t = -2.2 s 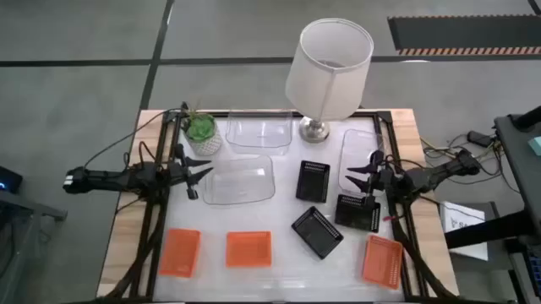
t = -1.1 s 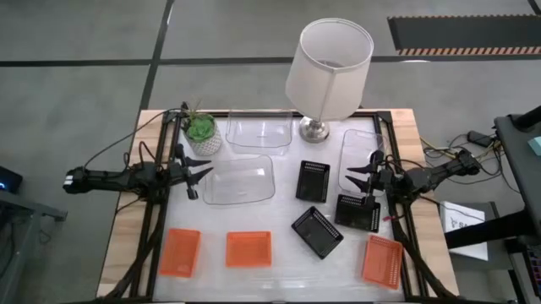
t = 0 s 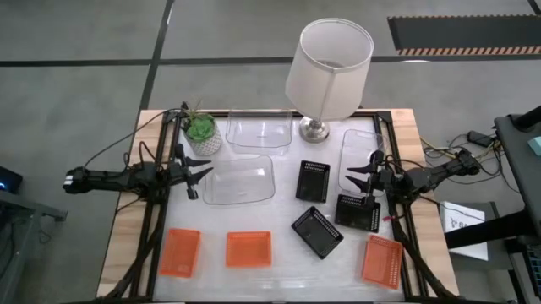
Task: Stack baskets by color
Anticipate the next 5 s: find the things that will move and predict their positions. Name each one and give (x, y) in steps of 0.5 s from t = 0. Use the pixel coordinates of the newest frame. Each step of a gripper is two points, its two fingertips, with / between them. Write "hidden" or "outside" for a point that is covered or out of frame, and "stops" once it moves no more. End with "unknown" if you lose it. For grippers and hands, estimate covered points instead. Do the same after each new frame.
robot's left gripper: (212, 163)/(213, 168) (212, 167)/(212, 171) (208, 163)/(208, 167) (207, 160)/(207, 164) (209, 159)/(209, 164) (209, 157)/(209, 162) (206, 154)/(207, 159) (202, 151)/(203, 156) (202, 151)/(203, 156) (195, 153)/(195, 158) (192, 154)/(192, 159)
robot's right gripper: (344, 178)/(345, 172) (344, 176)/(345, 171) (345, 176)/(346, 170) (348, 171)/(349, 166) (342, 172)/(343, 166) (338, 171)/(340, 165) (328, 177)/(329, 170) (312, 187)/(314, 181) (294, 191)/(297, 182) (290, 211)/(291, 197) (301, 205)/(306, 194)

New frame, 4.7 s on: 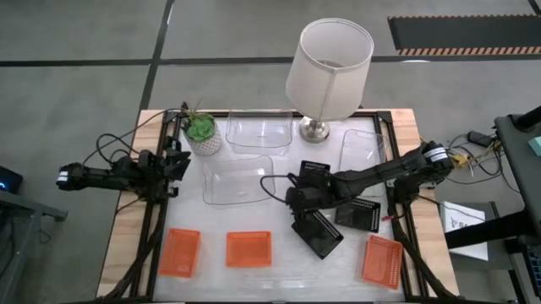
black plastic basket: (313, 181) (313, 181) (313, 181) (313, 181) (318, 182) (314, 193) (311, 203) (312, 217) (316, 226) (318, 228) (316, 230)
robot's right gripper: (292, 212)/(294, 199) (301, 203)/(306, 193) (298, 200)/(302, 190) (298, 198)/(300, 194) (299, 195)/(300, 195) (296, 196)/(296, 196) (302, 220)/(302, 220) (313, 248)/(313, 248) (318, 257)/(318, 257) stops

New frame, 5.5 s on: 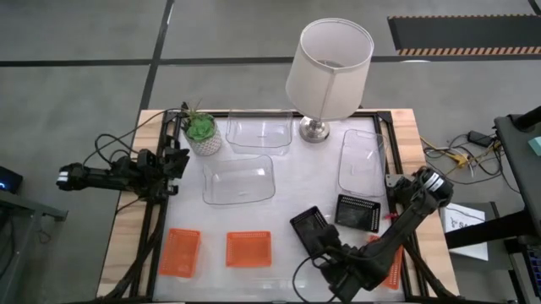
robot's left gripper: (192, 152)/(192, 157) (202, 154)/(202, 159) (220, 144)/(220, 149) (252, 146)/(253, 151) (258, 189)/(258, 194) (247, 205)/(247, 210) (249, 210)/(248, 222) (249, 202)/(250, 210) (246, 200)/(246, 211) (246, 199)/(247, 211) (247, 205)/(247, 206)
robot's right gripper: (328, 253)/(326, 248) (319, 236)/(318, 236) (315, 188)/(315, 188) (337, 173)/(337, 173) (333, 199)/(333, 199) (332, 200)/(332, 200) (328, 200)/(328, 200) (321, 203)/(321, 203) stops

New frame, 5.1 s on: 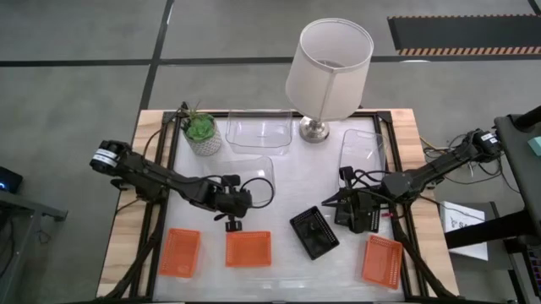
clear plastic container: (240, 182) (243, 183) (251, 183) (258, 168) (256, 152) (255, 135) (251, 126) (251, 116) (256, 118) stops
robot's left gripper: (247, 205)/(247, 206) (250, 204)/(250, 204) (252, 203)/(252, 203) (254, 190)/(254, 190) (254, 176)/(254, 176) (254, 156)/(254, 156) (255, 143)/(255, 143) (257, 137)/(257, 137) stops

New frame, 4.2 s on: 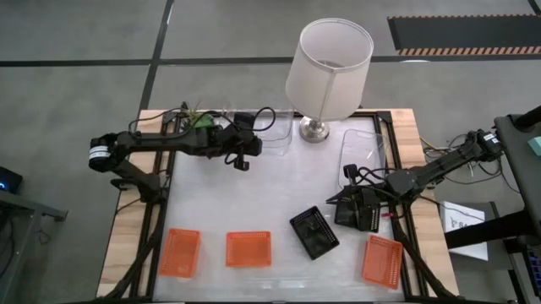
clear plastic container: (258, 118) (257, 116) (257, 118) (260, 125) (261, 130) stops
robot's left gripper: (259, 138)/(259, 138) (260, 135)/(260, 135) (259, 136)/(259, 136) (260, 135)/(260, 137) (261, 140)/(262, 145) (257, 166)/(257, 172) (258, 184)/(258, 191) (254, 198)/(253, 205) (250, 190)/(250, 196) stops
robot's right gripper: (326, 202)/(326, 202) (326, 202)/(326, 202) (326, 202)/(326, 202) (326, 202)/(326, 202) (326, 202)/(326, 202) (326, 202)/(326, 202) (319, 206)/(319, 206) (305, 213)/(305, 213) (304, 208)/(304, 208) stops

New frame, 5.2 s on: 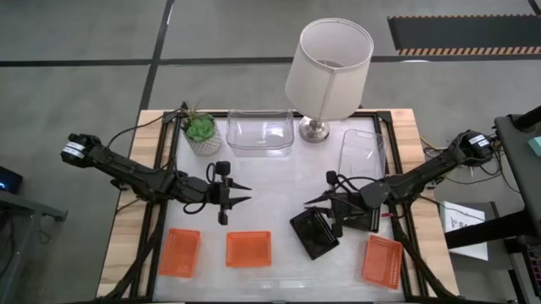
black plastic basket: (358, 213) (358, 213) (358, 213) (358, 213) (358, 213) (358, 213) (357, 212) (353, 211) (338, 217) (323, 222) (315, 228)
robot's left gripper: (251, 189)/(251, 196) (251, 190)/(251, 196) (251, 190)/(251, 196) (251, 190)/(251, 196) (251, 190)/(251, 196) (251, 189)/(251, 195) (251, 188)/(251, 194) (242, 173)/(243, 179) (241, 178)/(241, 184) (231, 166)/(232, 173) (224, 171)/(225, 178)
robot's right gripper: (304, 206)/(304, 204) (304, 208)/(303, 198) (306, 211)/(306, 202) (322, 229)/(322, 222) (347, 237)/(348, 231) (351, 231)/(352, 225) (350, 230)/(350, 229) (345, 222)/(345, 222) (323, 222)/(323, 222) (309, 230)/(309, 230) (303, 229)/(304, 229)

